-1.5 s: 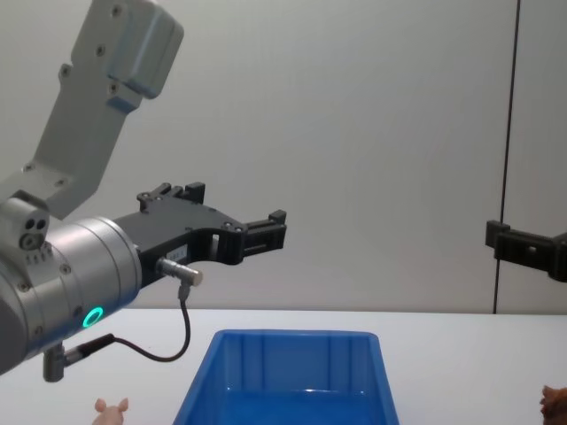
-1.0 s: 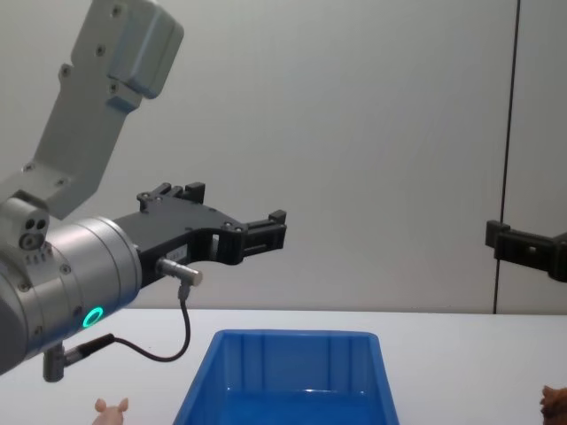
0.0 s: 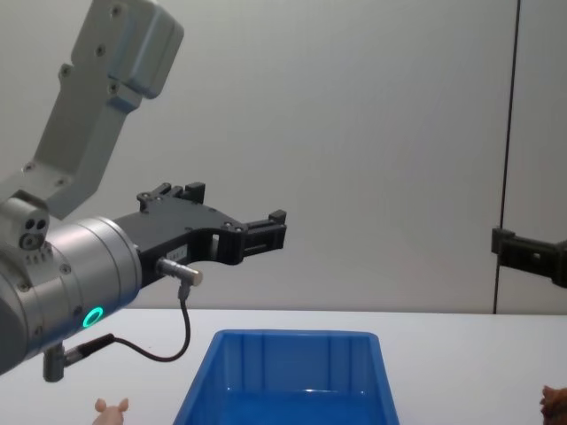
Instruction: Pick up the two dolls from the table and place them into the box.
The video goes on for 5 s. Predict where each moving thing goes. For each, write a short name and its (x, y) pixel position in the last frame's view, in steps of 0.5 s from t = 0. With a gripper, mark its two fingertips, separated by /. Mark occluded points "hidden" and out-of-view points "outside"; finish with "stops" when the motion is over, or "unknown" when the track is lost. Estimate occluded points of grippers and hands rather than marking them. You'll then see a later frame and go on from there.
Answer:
brown toy lion: (563, 423) (563, 423) (563, 423) (559, 423) (554, 423) (548, 423) (547, 378) (495, 307) (390, 328) (279, 407) (262, 404)
right gripper: (498, 237)/(565, 230) (517, 298)/(565, 291) (537, 360)/(565, 351) outside outside outside (545, 398)/(565, 391) (490, 330)/(515, 322) (392, 326)/(424, 314) (295, 338)/(341, 321) (289, 347)/(363, 321)

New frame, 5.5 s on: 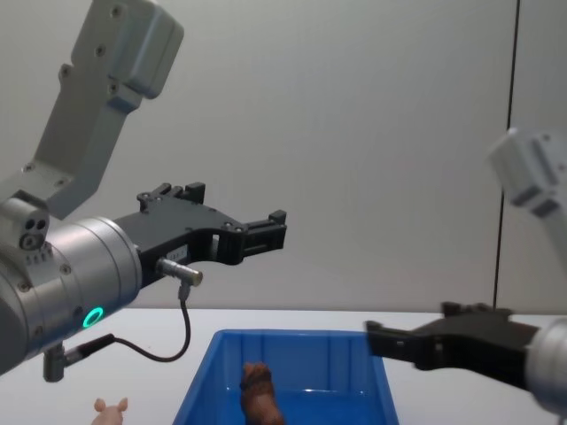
round blue toy: hidden hidden hidden hidden hidden (454, 398) (411, 323) (355, 328) (332, 363) (313, 391) (313, 391)
right gripper: (372, 330)/(450, 310) (426, 355)/(506, 336) (436, 397)/(512, 378) (432, 415)/(494, 399) (437, 403)/(479, 392) (433, 373)/(459, 368) (393, 297)/(416, 292) (337, 300)/(364, 293) (315, 310)/(367, 295) (313, 315)/(387, 295) (390, 298)/(469, 284)

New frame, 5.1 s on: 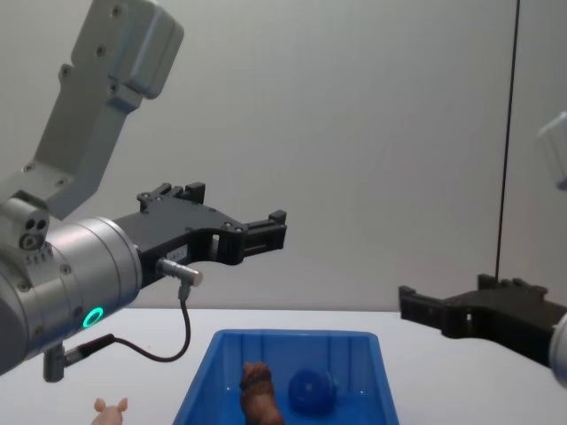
pink toy pig: (106, 423) (106, 423) (106, 423) (106, 423) (106, 423) (106, 423) (107, 423) (107, 423) (107, 418) (110, 381) (149, 298)
left gripper: (279, 219)/(198, 190) (278, 219)/(197, 190) (241, 231)/(157, 212) (208, 262)/(123, 250) (183, 319)/(99, 311) (158, 376)/(74, 372) outside outside outside (130, 393)/(102, 390) (167, 311)/(140, 304)
right gripper: (405, 295)/(485, 282) (432, 290)/(516, 279) (438, 290)/(522, 278) (442, 289)/(526, 278) stops

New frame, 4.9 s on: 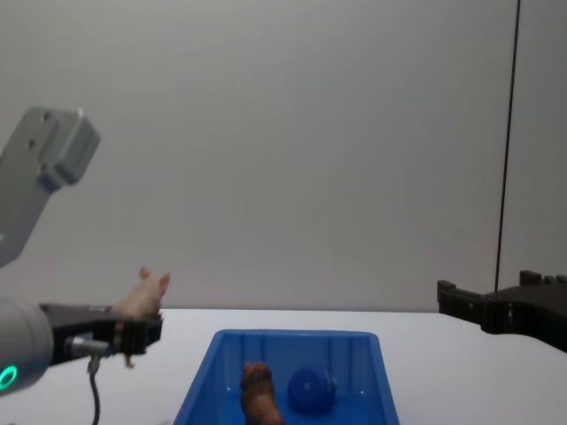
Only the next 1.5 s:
brown toy lion: (262, 404) (262, 404) (255, 403) (244, 401)
pink toy pig: (137, 311) (198, 259) (237, 239) hidden
left gripper: (156, 324)/(129, 316) (214, 273)/(187, 265) (282, 251)/(243, 240) (326, 249)/(267, 234)

